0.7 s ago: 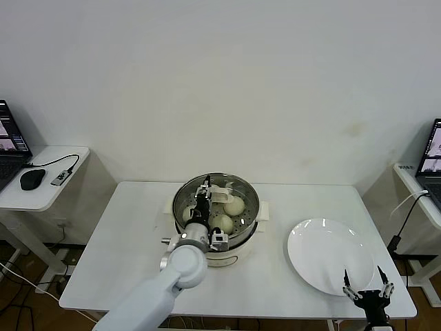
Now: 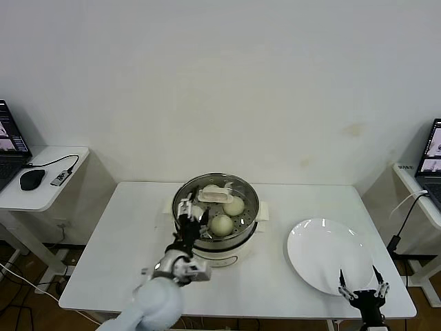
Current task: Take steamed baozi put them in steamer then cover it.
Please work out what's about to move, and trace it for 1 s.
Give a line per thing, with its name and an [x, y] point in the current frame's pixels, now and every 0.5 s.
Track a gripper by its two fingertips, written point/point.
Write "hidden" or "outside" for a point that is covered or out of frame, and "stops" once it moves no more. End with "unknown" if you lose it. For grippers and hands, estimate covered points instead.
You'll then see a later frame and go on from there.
robot's left gripper: [201, 186]/[212, 207] [147, 223]/[177, 234] [140, 266]/[170, 268]
robot's right gripper: [373, 268]/[342, 271] [356, 264]/[327, 268] [334, 272]/[306, 277]

